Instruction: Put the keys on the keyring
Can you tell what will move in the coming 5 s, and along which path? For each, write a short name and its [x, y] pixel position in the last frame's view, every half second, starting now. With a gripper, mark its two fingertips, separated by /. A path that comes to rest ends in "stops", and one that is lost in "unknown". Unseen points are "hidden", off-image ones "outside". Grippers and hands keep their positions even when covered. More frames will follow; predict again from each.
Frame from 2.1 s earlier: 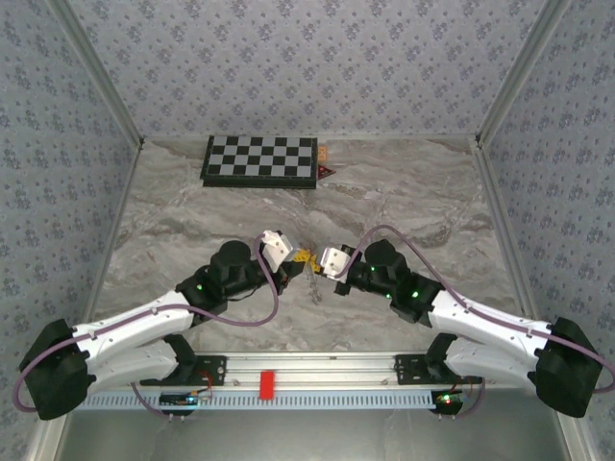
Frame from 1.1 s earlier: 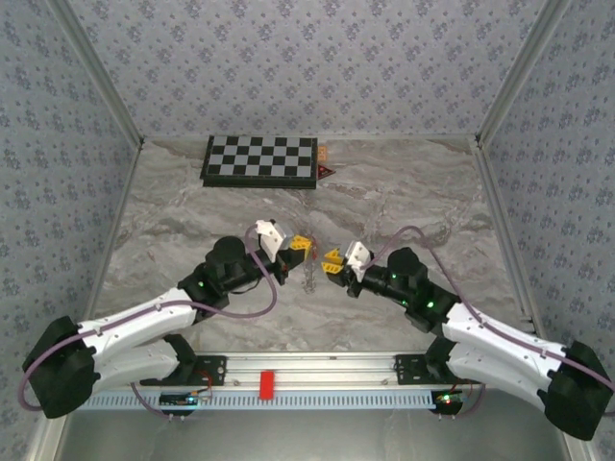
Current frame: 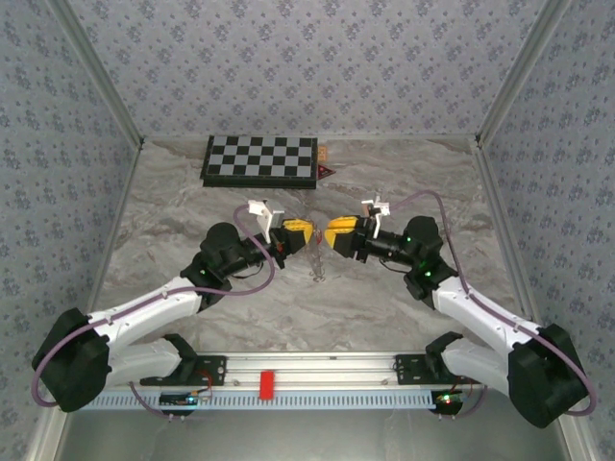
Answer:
metal keyring with chain: [316, 253] [315, 254] [316, 255] [316, 253] [313, 259] [309, 269] [306, 275] [303, 277] [304, 277] [309, 277] [310, 279]
red-headed key: [319, 236] [318, 236] [319, 240] [319, 242] [317, 246] [315, 253] [312, 258] stops
robot's left gripper: [311, 225]/[311, 225] [311, 226]/[311, 226] [311, 226]/[311, 226] [312, 226]/[312, 226] [306, 221]/[309, 225] [295, 230]/[298, 234] [295, 244]/[299, 249] [298, 249]/[301, 254] stops
robot's right gripper: [325, 232]/[329, 225] [317, 230]/[320, 224] [315, 231]/[317, 227] [315, 229]/[316, 228] [317, 234]/[317, 234] [311, 249]/[311, 249] [309, 250]/[309, 250] [306, 254]/[306, 254] stops

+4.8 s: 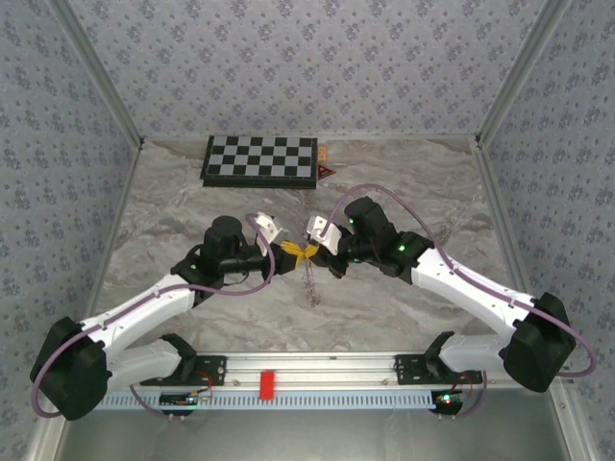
metal keyring with chain: [310, 279] [310, 279] [305, 279] [309, 272] [311, 265] [309, 264] [305, 265] [309, 261] [312, 259] stops
red-headed key: [309, 259] [309, 259] [309, 259] [311, 254] [311, 250] [311, 249] [310, 248] [312, 245] [314, 244] stops
robot's left gripper: [301, 252]/[303, 254] [300, 249]/[303, 254] [302, 253]/[302, 253] [303, 246]/[303, 246] [304, 245]/[304, 245] [304, 241]/[304, 241] [305, 237]/[305, 237] [307, 236]/[307, 236] [312, 231]/[312, 231] stops
robot's right gripper: [306, 254]/[306, 254] [307, 253]/[307, 253] [306, 252]/[306, 252] [315, 250]/[319, 241] [314, 245]/[314, 245] [312, 247]/[312, 247] [310, 246]/[310, 246] [317, 250]/[320, 243] [328, 237]/[334, 229] [318, 238]/[321, 232] [319, 232]/[321, 229]

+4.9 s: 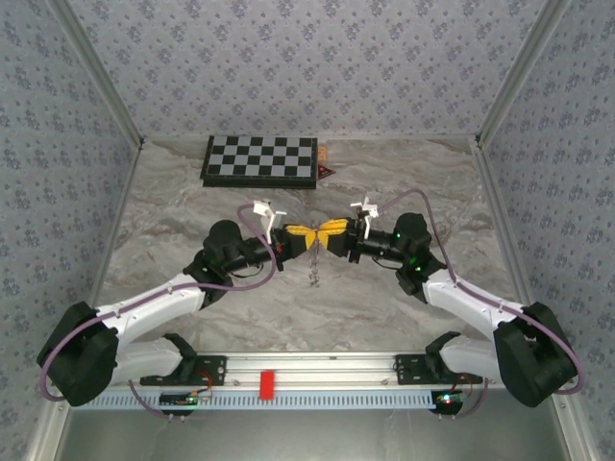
metal keyring with chain: [315, 257] [312, 260] [309, 263] [306, 266] [311, 281] [304, 279] [304, 279] [305, 279] [308, 269] [312, 263] [309, 262]
red-headed key: [317, 244] [315, 247] [313, 250] [311, 254] [314, 268] [312, 267] [312, 267] [311, 267] [313, 255] [315, 246] [312, 244]
robot's left gripper: [314, 232]/[314, 232] [314, 233]/[314, 233] [312, 234]/[313, 235] [299, 239]/[302, 243] [300, 251]/[302, 255] [303, 253]/[305, 257] [304, 253]/[306, 257] [305, 258]/[305, 258] [307, 250]/[307, 250] [307, 239]/[307, 239] [307, 239]/[307, 239]
robot's right gripper: [319, 234]/[321, 229] [317, 234]/[318, 231] [317, 235]/[317, 235] [309, 242]/[309, 242] [309, 258]/[309, 258] [309, 256]/[309, 256] [308, 255]/[308, 255] [307, 258]/[307, 258] [313, 255]/[316, 247] [320, 247]/[325, 238] [317, 244]/[318, 242]

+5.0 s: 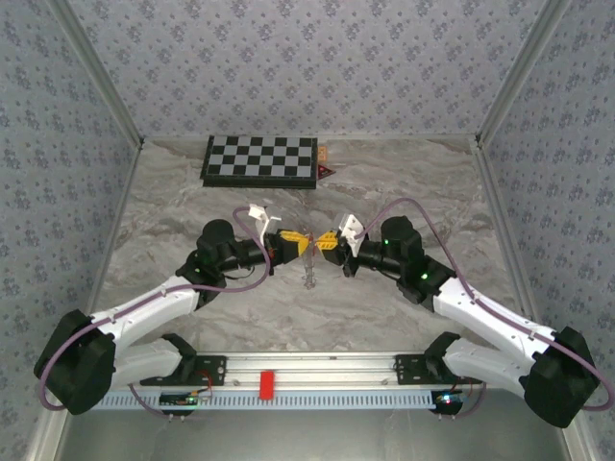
metal keyring with chain: [309, 262] [310, 264] [309, 263] [308, 261] [307, 259] [309, 258] [311, 260] [313, 265] [311, 279] [308, 285] [308, 284]
red-headed key: [312, 244] [310, 243] [310, 244] [310, 244] [309, 245] [311, 245] [312, 247] [312, 252] [312, 264] [313, 270] [313, 270]
robot's left gripper: [307, 239]/[307, 239] [307, 238]/[307, 238] [306, 236]/[306, 236] [307, 234]/[307, 234] [307, 234]/[307, 234] [307, 234]/[307, 234] [307, 234]/[307, 234] [302, 238]/[304, 242] [299, 248]/[303, 253] [301, 254]/[304, 259] [302, 254]/[305, 259]
robot's right gripper: [317, 244]/[318, 242] [312, 248]/[312, 248] [312, 249]/[315, 244] [316, 240]/[320, 231] [310, 237]/[312, 232] [310, 234]/[311, 233] [310, 234]/[310, 234] [314, 238]/[314, 238] [310, 256]/[310, 256] stops

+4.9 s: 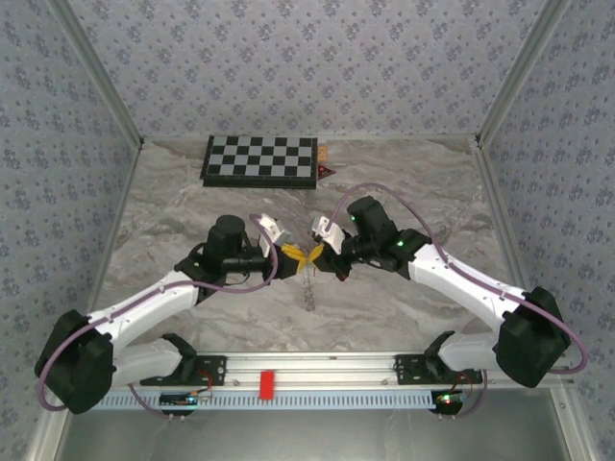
metal keyring with chain: [308, 284] [308, 284] [307, 282] [307, 274] [308, 263] stops
red-headed key: [313, 270] [312, 270] [312, 266] [313, 256] [314, 245] stops
robot's left gripper: [303, 255]/[305, 260] [304, 259]/[307, 263] [306, 261]/[306, 261] [306, 245]/[306, 245] [306, 239]/[306, 239] stops
robot's right gripper: [310, 261]/[310, 261] [309, 261]/[309, 261] [309, 261]/[309, 260] [320, 250]/[326, 239] [316, 245]/[323, 234] [316, 244]/[316, 243] [310, 250]/[310, 250] [311, 248]/[313, 245] [315, 238]/[319, 231] [312, 240]/[313, 236] [310, 238]/[310, 238]

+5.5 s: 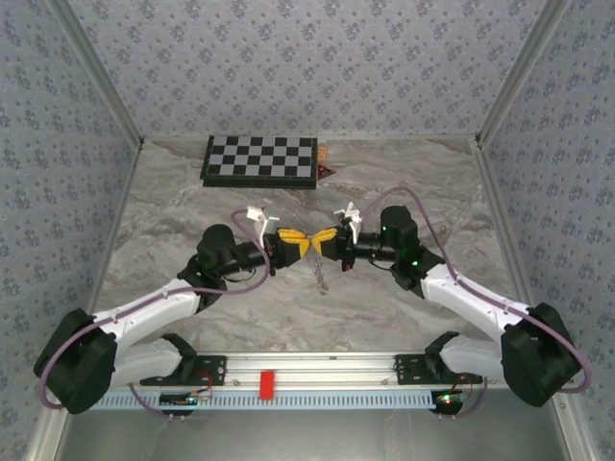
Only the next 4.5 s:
metal keyring with chain: [317, 265] [316, 265] [301, 277] [302, 281] [306, 284] [311, 280] [310, 280] [309, 280] [309, 278] [313, 266]
red-headed key: [314, 247] [317, 253] [311, 264] [313, 267] [317, 269] [316, 264] [316, 264] [316, 264] [317, 262] [319, 253]
robot's left gripper: [305, 236]/[308, 241] [297, 245]/[301, 250] [298, 256]/[302, 262] [302, 255]/[305, 260] [307, 257]/[309, 260] [305, 254]/[307, 258] [301, 252]/[304, 257] [307, 254]/[309, 258] [309, 257]/[309, 257] [311, 250]/[311, 250]
robot's right gripper: [312, 241]/[312, 241] [315, 245]/[315, 245] [311, 256]/[311, 256] [311, 259]/[311, 259] [312, 260]/[312, 260] [310, 257]/[310, 257] [310, 256]/[310, 256] [309, 256]/[309, 256] [310, 254]/[310, 254] [325, 249]/[330, 242]

